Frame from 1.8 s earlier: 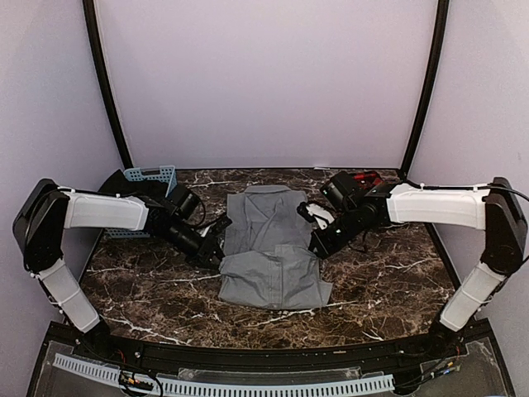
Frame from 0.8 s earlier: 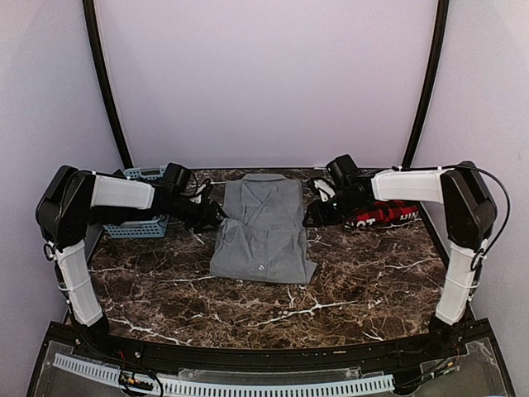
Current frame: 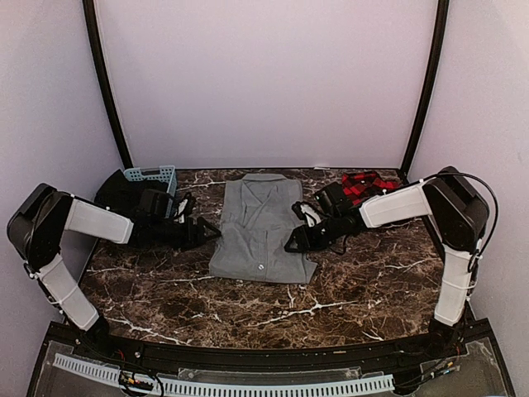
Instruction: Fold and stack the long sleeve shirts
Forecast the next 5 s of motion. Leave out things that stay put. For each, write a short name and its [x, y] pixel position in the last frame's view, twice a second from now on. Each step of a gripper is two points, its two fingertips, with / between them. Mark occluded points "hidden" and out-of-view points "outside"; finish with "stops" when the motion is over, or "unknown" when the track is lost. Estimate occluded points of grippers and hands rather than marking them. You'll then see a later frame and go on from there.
grey button-up shirt: [262, 231] [262, 231] [262, 231] [260, 223] [260, 222] [257, 222] [258, 226] [267, 245] [271, 253] [272, 255] [276, 260]
robot's left gripper: [205, 241]/[219, 233] [223, 252]/[231, 247] [229, 243]/[229, 243] [229, 218]/[230, 218] [220, 238]/[229, 235] [207, 232]/[222, 229] [218, 255]/[231, 254] [218, 284]/[231, 286] [203, 273]/[226, 279] [191, 253]/[219, 257] [207, 256]/[229, 266]
robot's right gripper: [286, 249]/[298, 248] [286, 247]/[291, 247] [289, 243]/[289, 242] [292, 223]/[293, 223] [295, 234]/[301, 233] [283, 234]/[292, 231] [283, 264]/[290, 261] [295, 288]/[303, 283] [298, 311]/[318, 290] [298, 319]/[314, 296] [302, 313]/[303, 311]

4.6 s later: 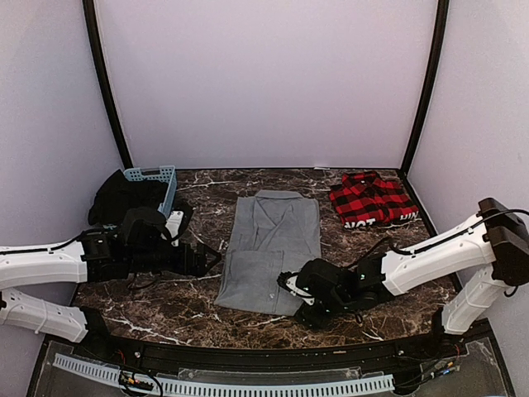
grey button-up shirt: [272, 255] [277, 262] [282, 269] [286, 274] [288, 273] [289, 272] [290, 274] [287, 278] [283, 282] [279, 289] [276, 286]
robot's left gripper: [193, 252]/[220, 257] [211, 258]/[231, 269] [236, 294]/[247, 321] [240, 297]/[248, 333] [241, 299]/[245, 332] [253, 312]/[253, 314] [254, 308]/[255, 310] [251, 309]/[252, 310] [249, 307]/[250, 308] [236, 318]/[236, 319] [237, 297]/[238, 297]
robot's right gripper: [297, 320]/[311, 297] [303, 316]/[304, 315] [316, 332]/[316, 331] [321, 327]/[321, 327] [321, 326]/[322, 326] [322, 327]/[326, 323] [310, 332]/[325, 310] [306, 335]/[324, 309] [312, 331]/[315, 326] [303, 348]/[303, 347] [305, 305]/[306, 304]

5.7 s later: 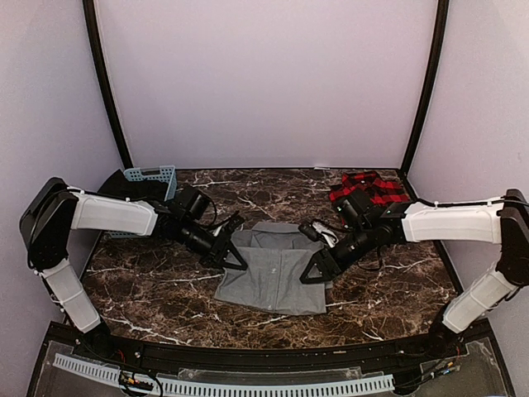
grey button-up shirt: [276, 270] [275, 268] [274, 266] [274, 268] [275, 275] [274, 281] [272, 275] [271, 271] stops
robot's left gripper: [245, 268]/[245, 268] [244, 265]/[246, 264] [236, 265]/[243, 265] [246, 262]/[248, 265] [243, 263]/[243, 263] [241, 277]/[241, 277] [244, 261]/[245, 260] [244, 263]/[245, 262] [247, 256]/[251, 255] [234, 253]/[244, 252] [228, 240]/[241, 241]
robot's right gripper: [302, 280]/[312, 275] [301, 284]/[302, 284] [301, 282]/[302, 282] [303, 277]/[303, 277] [308, 277]/[308, 277] [313, 285]/[313, 285] [305, 268]/[306, 268] [303, 259]/[308, 263] [306, 262]/[312, 266] [320, 256]/[329, 257] [303, 248]/[314, 246]

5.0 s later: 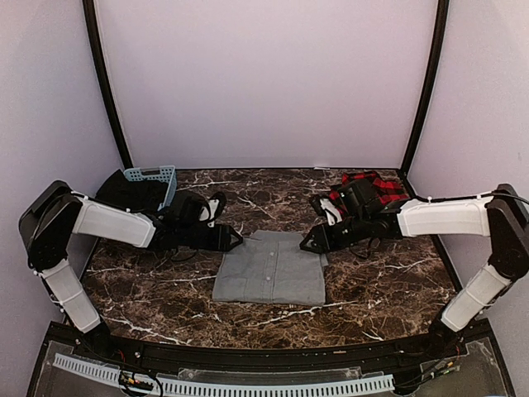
grey button-up shirt: [272, 269] [273, 270] [276, 270] [278, 270] [280, 270] [283, 272] [290, 267] [301, 256] [311, 244] [329, 239] [355, 240]
robot's left gripper: [228, 240]/[242, 241] [237, 238]/[251, 239] [220, 229]/[238, 229] [240, 252]/[258, 254] [257, 278]/[275, 285] [255, 275]/[274, 284] [250, 275]/[266, 290] [248, 275]/[262, 292] [242, 261]/[260, 278] [215, 226]/[240, 239] [193, 222]/[220, 232]
robot's right gripper: [301, 247]/[312, 245] [299, 259]/[310, 257] [309, 255]/[321, 253] [295, 232]/[315, 227] [287, 234]/[303, 231] [287, 242]/[298, 239] [297, 256]/[305, 255] [287, 267]/[293, 267] [300, 262]/[301, 262] [355, 194]/[356, 194] [361, 202]/[363, 202]

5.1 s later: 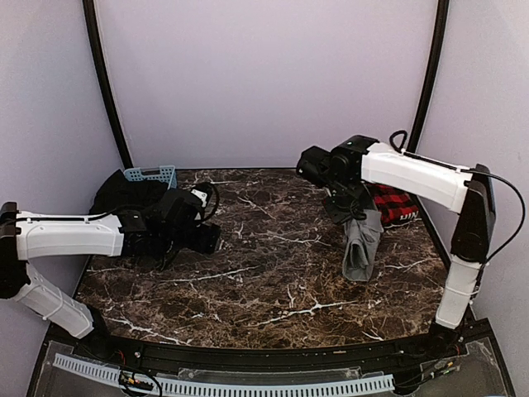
grey button-up shirt: [361, 241] [309, 268] [298, 271] [294, 269] [292, 269] [282, 272] [262, 276] [262, 276] [264, 277] [265, 283] [248, 287]
robot's left gripper: [192, 223]/[218, 232] [170, 224]/[197, 227] [165, 225]/[192, 227] [190, 235]/[212, 235] [233, 266]/[252, 265] [243, 262]/[257, 261] [210, 234]/[233, 235] [199, 232]/[225, 233] [211, 289]/[234, 289] [206, 289]/[232, 289] [184, 259]/[213, 261]
robot's right gripper: [349, 213]/[351, 212] [278, 264]/[286, 257] [251, 291]/[273, 269] [301, 247]/[325, 238] [317, 268]/[338, 263] [303, 300]/[322, 294] [274, 323]/[294, 309] [294, 247]/[316, 239] [283, 242]/[302, 236] [301, 271]/[318, 267] [302, 274]/[324, 268]

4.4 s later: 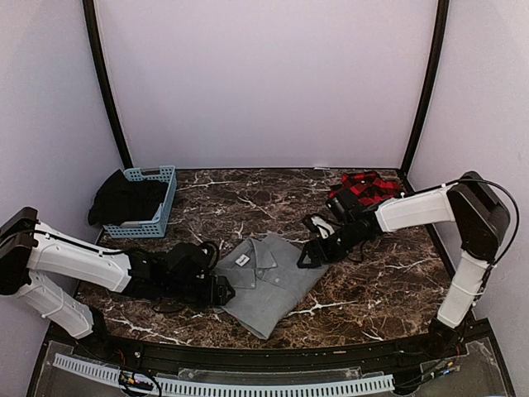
grey button-up shirt: [267, 283] [250, 287] [246, 288] [246, 288] [246, 288] [246, 288] [245, 288] [241, 289] [246, 272] [297, 211] [335, 229]
red and black plaid shirt: [373, 200] [373, 200] [373, 200] [363, 209] [347, 224] [333, 237] stops
robot's left gripper: [208, 292]/[234, 292] [187, 266]/[215, 268] [184, 230]/[216, 234] [182, 232]/[214, 235] [172, 253]/[203, 255] [180, 286]/[207, 284] [188, 294]/[210, 285] [207, 297]/[212, 293] [219, 269]/[220, 268] [268, 211]/[269, 210] [305, 233]/[307, 232]
robot's right gripper: [298, 266]/[315, 262] [298, 290]/[318, 282] [333, 203]/[357, 202] [336, 219]/[357, 218] [300, 247]/[323, 246] [289, 274]/[312, 272] [284, 289]/[302, 290] [274, 293]/[282, 295] [284, 272]/[284, 273] [342, 211]/[343, 211] [372, 224]/[373, 224]

